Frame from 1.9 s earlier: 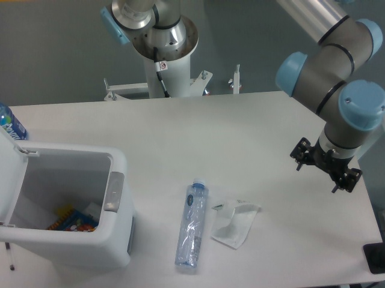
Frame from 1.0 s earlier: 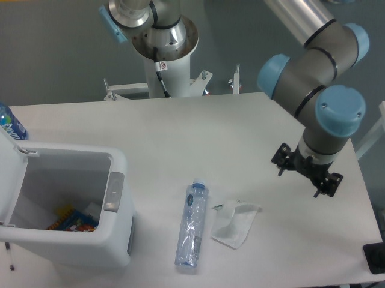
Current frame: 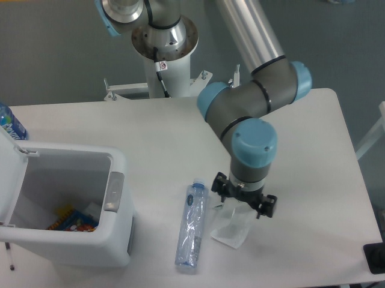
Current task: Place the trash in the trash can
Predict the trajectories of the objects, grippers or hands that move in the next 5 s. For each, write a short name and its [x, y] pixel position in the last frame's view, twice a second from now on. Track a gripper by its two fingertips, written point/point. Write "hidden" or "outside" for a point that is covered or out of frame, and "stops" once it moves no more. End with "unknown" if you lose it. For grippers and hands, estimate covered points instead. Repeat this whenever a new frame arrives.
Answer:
white plastic wrapper: [235, 223] [235, 223] [234, 224] [236, 220] [240, 221] [242, 229] [233, 233] [211, 233] [164, 229] [113, 217] [91, 215]
gripper: [258, 215]/[225, 200] [237, 219]/[207, 203] [233, 223]/[213, 213] [228, 221]/[219, 217] [225, 219]/[225, 219] [230, 228]/[230, 228] [223, 229]/[223, 229] [201, 221]/[201, 221] [142, 215]/[142, 215] [85, 194]/[85, 194] [73, 197]/[46, 180]

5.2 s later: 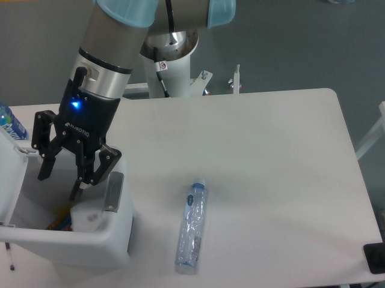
clear plastic bottle: [192, 225] [192, 225] [192, 225] [192, 225] [192, 225] [192, 225] [192, 225] [192, 225] [192, 225] [196, 225] [200, 224]
gripper: [74, 197]/[44, 177] [113, 200]/[74, 179] [209, 209]/[164, 195] [260, 231]/[218, 224] [241, 249]/[203, 242] [229, 262]/[193, 256] [215, 262]/[180, 254] [206, 262]/[175, 254] [201, 259]/[178, 253] [194, 251]/[177, 246] [204, 252]/[187, 247]

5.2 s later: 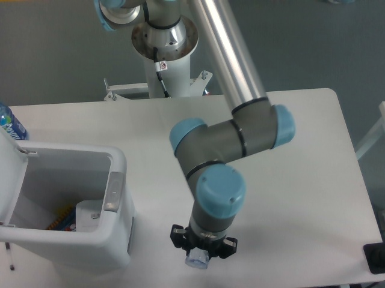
white plastic wrapper: [91, 218] [91, 218] [91, 218] [91, 218] [91, 218] [91, 218] [91, 218] [90, 222] [88, 227] stops
clear plastic bottle: [201, 224] [200, 224] [196, 220] [177, 214] [140, 203] [88, 188] [45, 194] [52, 198] [54, 205] [58, 213] [59, 215]
gripper: [210, 255]/[191, 251] [209, 257]/[188, 251] [208, 248]/[184, 239] [196, 246]/[170, 232] [148, 218]/[120, 195] [94, 207]/[67, 181] [30, 217]/[6, 189] [25, 236]/outside [55, 233]/[19, 191] [192, 235]/[142, 197] [268, 250]/[219, 224]

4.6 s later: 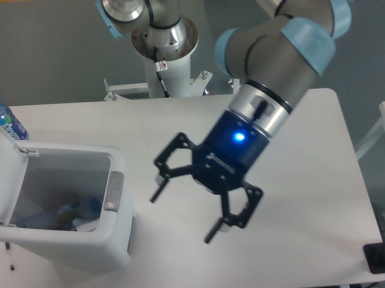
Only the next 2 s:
gripper: [204, 237]/[155, 200] [279, 249]/[231, 226] [312, 230]/[268, 219] [321, 215]/[282, 200] [322, 209]/[290, 186]

